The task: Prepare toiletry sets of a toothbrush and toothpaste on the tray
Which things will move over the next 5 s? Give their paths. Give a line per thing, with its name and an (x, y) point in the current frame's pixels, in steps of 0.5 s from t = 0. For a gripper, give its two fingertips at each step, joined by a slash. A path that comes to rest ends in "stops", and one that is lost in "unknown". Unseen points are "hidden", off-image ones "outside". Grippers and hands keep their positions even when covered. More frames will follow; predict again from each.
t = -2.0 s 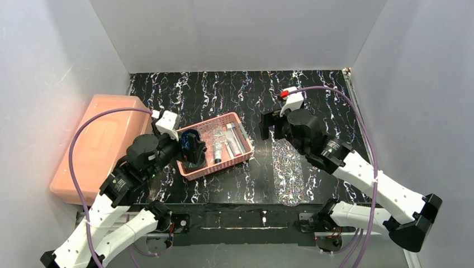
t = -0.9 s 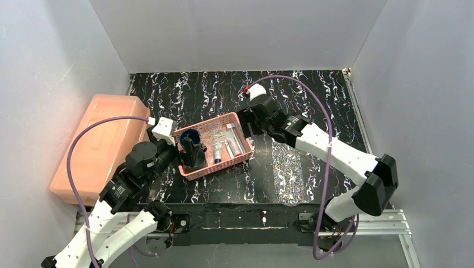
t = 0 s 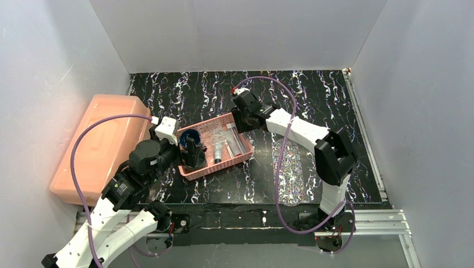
pink plastic basket: (215, 146) (215, 146) (216, 145) (222, 138) (237, 124) (242, 118) stops
clear plastic toothbrush holder: (216, 136) (216, 136) (218, 134) (225, 128) (243, 113) (247, 107) stops
robot's right gripper: (239, 129)/(249, 126) (239, 130)/(245, 128) (242, 128)/(244, 128) (251, 123)/(253, 122) (265, 116)/(268, 116) (274, 109)/(277, 109) (273, 108)/(276, 108) (271, 107)/(276, 108) (276, 108)/(287, 109) (287, 130)/(300, 131) (286, 158)/(298, 160)

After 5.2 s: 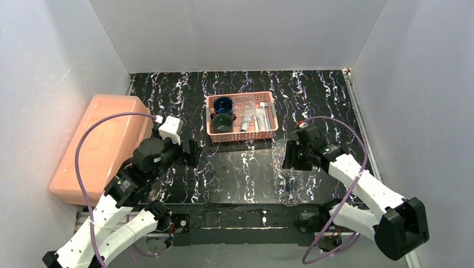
clear textured oval tray: (288, 172) (288, 172) (288, 172) (287, 172) (277, 172) (259, 174) (250, 175) stops
robot's right gripper: (283, 166)/(295, 167) (278, 182)/(290, 183) (279, 191)/(291, 192) (275, 191)/(287, 193) (267, 190)/(279, 191) (248, 188)/(259, 188) (223, 183)/(235, 182) (215, 180)/(227, 177) (235, 167)/(248, 164) (256, 156)/(270, 155) (261, 154)/(274, 154)

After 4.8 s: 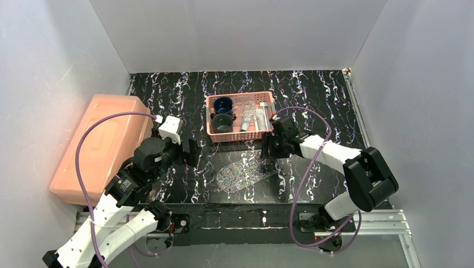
robot's left gripper: (179, 138)/(201, 146) (179, 138)/(201, 146) (179, 138)/(201, 146) (179, 138)/(201, 146) (179, 138)/(201, 146) (189, 148)/(209, 155) (197, 153)/(216, 159) (193, 146)/(213, 153) (193, 148)/(212, 158) (191, 145)/(211, 156) (187, 143)/(208, 153)
robot's right gripper: (261, 156)/(274, 156) (262, 159)/(275, 158) (267, 163)/(280, 163) (266, 171)/(280, 171) (265, 177)/(278, 177) (271, 179)/(286, 179) (261, 161)/(277, 160) (243, 128)/(258, 125) (237, 101)/(247, 99) (241, 97)/(250, 96) (239, 102)/(249, 100)

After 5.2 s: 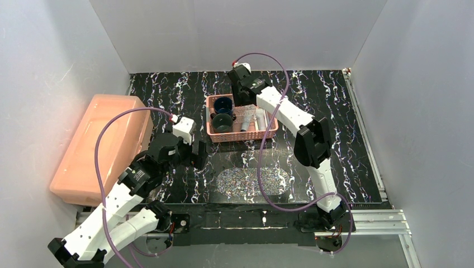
clear plastic toothbrush holder: (247, 107) (247, 107) (248, 107) (251, 107) (253, 103) (256, 117) (256, 145) (255, 172) (256, 176) stops
robot's right gripper: (239, 102)/(249, 101) (240, 107)/(248, 105) (244, 107)/(247, 107) (249, 107)/(252, 107) (254, 102)/(257, 102) (254, 119)/(258, 118) (256, 145)/(259, 145) (253, 165)/(256, 165) (254, 175)/(257, 175) stops

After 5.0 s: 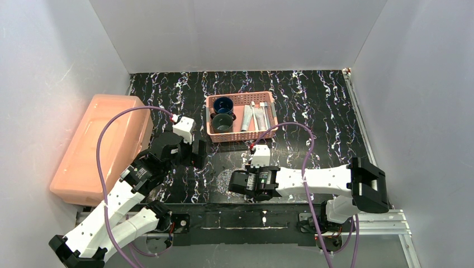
robot's left gripper: (185, 144)/(206, 153) (186, 144)/(207, 153) (186, 144)/(207, 152) (186, 144)/(207, 152) (186, 144)/(207, 152) (186, 144)/(207, 152) (186, 145)/(207, 153) (191, 153)/(211, 157) (196, 167)/(216, 167) (203, 172)/(221, 171) (206, 176)/(223, 174)
robot's right gripper: (254, 178)/(258, 178) (253, 178)/(257, 178) (254, 179)/(257, 179) (254, 180)/(258, 180) (254, 180)/(261, 180) (255, 177)/(263, 177) (271, 168)/(280, 169) (287, 172)/(295, 173) (287, 177)/(295, 179) (284, 179)/(292, 181) (280, 178)/(288, 180)

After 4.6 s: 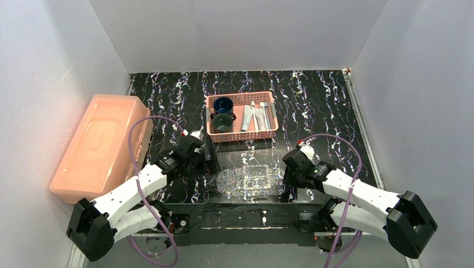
clear textured oval tray: (253, 181) (249, 181) (246, 181) (245, 181) (244, 180) (244, 177) (245, 173) stops
clear plastic toothbrush holder: (256, 178) (252, 178) (249, 177) (248, 177) (247, 175) (246, 173) (248, 169) stops
robot's left gripper: (202, 171)/(220, 170) (205, 175)/(223, 173) (206, 183)/(223, 180) (210, 186)/(224, 182) (210, 185)/(222, 181) (209, 180)/(221, 176) (211, 174)/(223, 170) (208, 174)/(221, 171) (205, 158)/(221, 156) (191, 141)/(211, 144) (190, 151)/(209, 158)
robot's right gripper: (284, 179)/(293, 181) (281, 178)/(289, 180) (277, 176)/(285, 178) (276, 175)/(283, 177) (274, 174)/(282, 176) (274, 173)/(282, 175) (275, 171)/(283, 173) (279, 171)/(289, 173) (277, 151)/(287, 151) (257, 129)/(268, 128) (232, 120)/(242, 118)

